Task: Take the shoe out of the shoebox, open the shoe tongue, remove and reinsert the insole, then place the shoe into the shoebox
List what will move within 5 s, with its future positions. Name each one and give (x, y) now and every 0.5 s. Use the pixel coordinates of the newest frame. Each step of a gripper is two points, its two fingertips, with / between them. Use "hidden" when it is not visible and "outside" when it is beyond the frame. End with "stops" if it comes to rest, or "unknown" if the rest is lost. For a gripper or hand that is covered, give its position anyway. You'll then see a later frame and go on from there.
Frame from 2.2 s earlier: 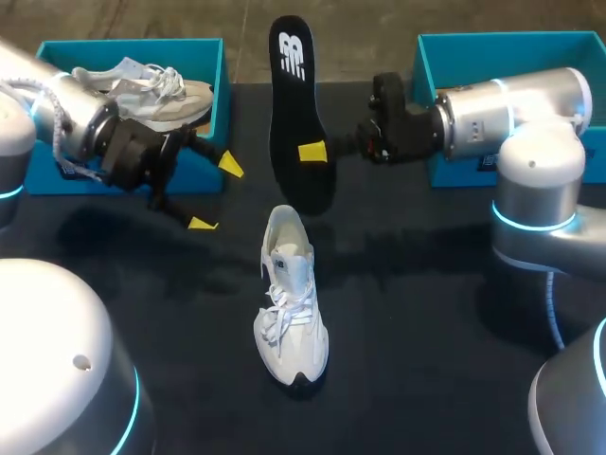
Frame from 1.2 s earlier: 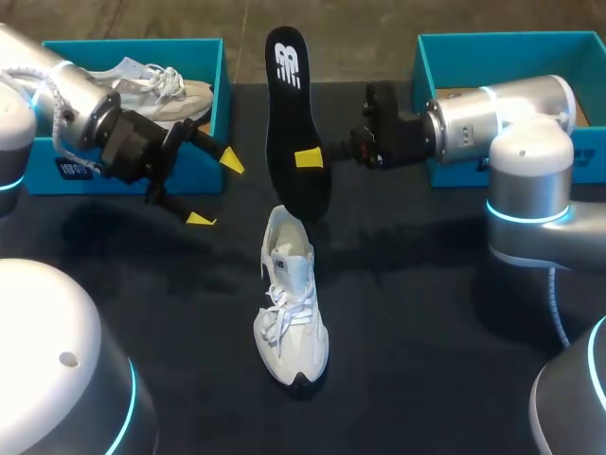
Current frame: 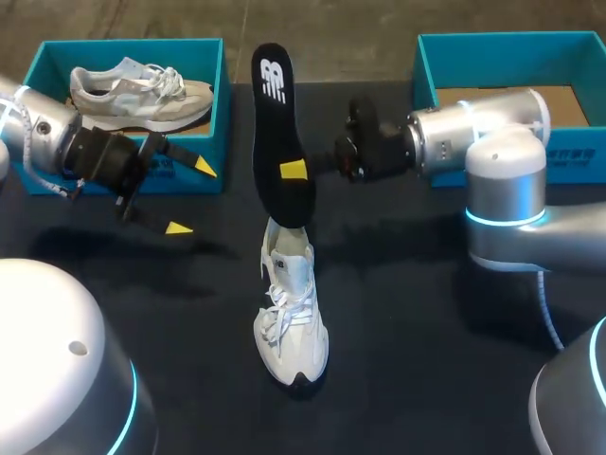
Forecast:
black insole with white logo: (280, 141) (277, 155) (279, 159) (275, 163) (273, 174) (276, 184) (279, 193) (282, 205) (282, 214) stops
robot's left gripper: (213, 179)/(192, 228) (224, 191)/(205, 237) (238, 189)/(219, 232) (247, 194)/(228, 236) (242, 196)/(223, 237) (238, 199)/(219, 240) (235, 201)/(216, 242) (232, 202)/(213, 243) (231, 200)/(213, 240) (232, 201)/(213, 241) (230, 190)/(207, 229)
robot's right gripper: (281, 171)/(281, 170) (276, 185)/(276, 185) (281, 185)/(281, 185) (275, 188)/(275, 188) (271, 204)/(271, 203) (275, 210)/(275, 210) (279, 220)/(279, 219) (280, 233)/(280, 233) (280, 244)/(280, 244) (278, 239)/(278, 235) (277, 226)/(278, 223)

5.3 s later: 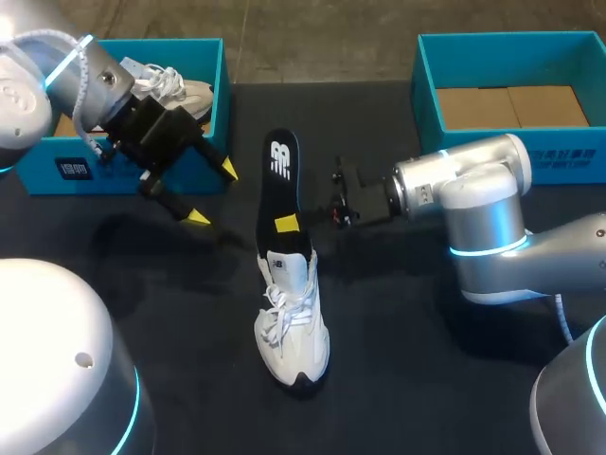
black insole with white logo: (283, 212) (282, 218) (282, 223) (282, 225) (283, 228) (283, 236) (284, 240) (284, 243) (283, 250) stops
robot's left gripper: (232, 182)/(208, 222) (236, 188)/(212, 227) (240, 191)/(215, 228) (241, 193)/(216, 230) (240, 195)/(215, 233) (238, 197)/(212, 235) (238, 197)/(211, 235) (239, 196)/(213, 233) stops
robot's right gripper: (276, 227)/(276, 226) (274, 236)/(274, 235) (276, 243)/(276, 243) (276, 238)/(277, 236) (276, 233)/(277, 233) (279, 247)/(279, 247) (278, 252)/(278, 252) (276, 235)/(278, 234) (275, 246)/(275, 246) (274, 254)/(275, 254) (269, 240)/(272, 240)

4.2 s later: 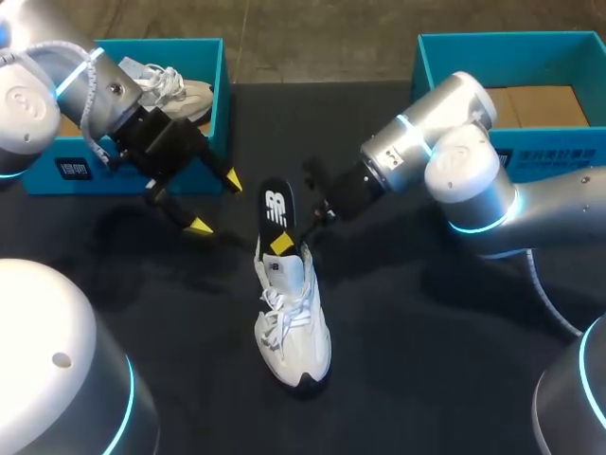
black insole with white logo: (282, 255) (283, 255) (285, 255) (285, 259) (284, 264) (286, 267) (289, 267) (291, 267) (290, 270) (287, 278) (288, 281)
robot's left gripper: (236, 193)/(211, 231) (236, 192)/(211, 230) (238, 193)/(212, 231) (239, 186)/(211, 223) (247, 182)/(218, 218) (246, 187)/(217, 222) (246, 191)/(216, 227) (246, 191)/(217, 226) (246, 193)/(217, 229) stops
robot's right gripper: (275, 251)/(275, 251) (272, 249)/(274, 248) (271, 239)/(272, 239) (266, 246)/(266, 246) (262, 254)/(263, 254) (258, 241)/(263, 240) (262, 232)/(268, 230) (277, 241)/(282, 240) (277, 242)/(278, 242) (274, 258)/(274, 259) (270, 256)/(273, 256)

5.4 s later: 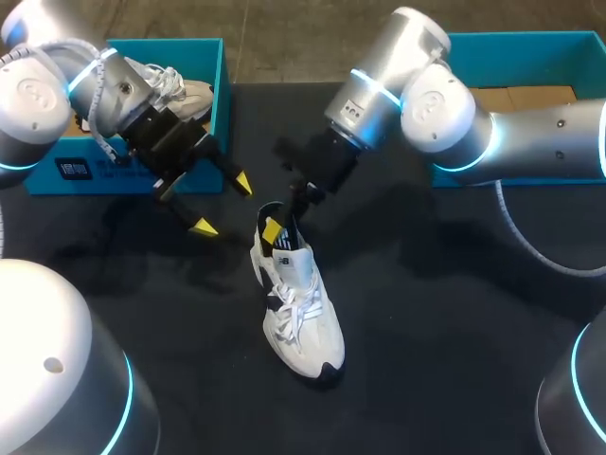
robot's left gripper: (246, 196)/(216, 232) (243, 198)/(214, 234) (245, 200)/(215, 237) (246, 201)/(216, 238) (247, 201)/(217, 237) (245, 203)/(215, 239) (243, 203)/(213, 239) (242, 202)/(212, 238) (241, 198)/(211, 233) (228, 185)/(199, 222) (209, 177)/(180, 215)
robot's right gripper: (268, 242)/(273, 242) (277, 249)/(281, 249) (276, 253)/(277, 253) (274, 268)/(275, 268) (267, 249)/(273, 250) (262, 231)/(276, 231) (273, 239)/(285, 240) (274, 239)/(285, 239) (266, 217)/(290, 215) (278, 204)/(288, 203) (290, 208)/(290, 207)

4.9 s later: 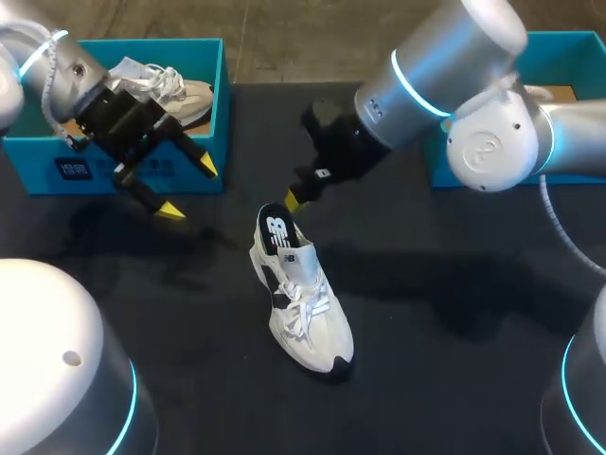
robot's left gripper: (212, 178)/(183, 215) (191, 157)/(161, 195) (173, 143)/(145, 182) (163, 135)/(136, 173) stops
robot's right gripper: (289, 207)/(289, 207) (291, 207)/(291, 207) (287, 221)/(287, 221) (276, 236)/(276, 236) (280, 242)/(280, 242) (286, 253)/(286, 253) (279, 257)/(279, 257) (272, 241)/(272, 241) (275, 249)/(275, 249) (274, 245)/(274, 245) (275, 235)/(275, 235)

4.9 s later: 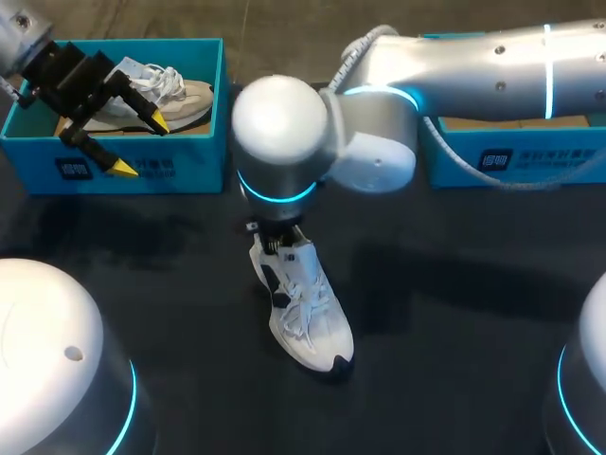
robot's right gripper: (275, 234)/(275, 234) (278, 252)/(278, 252) (271, 244)/(271, 244) (273, 234)/(273, 234) (270, 231)/(270, 231) (269, 234)/(269, 234) (266, 230)/(266, 230) (264, 232)/(264, 232) (265, 240)/(265, 240) (267, 249)/(267, 249) (272, 262)/(272, 262)

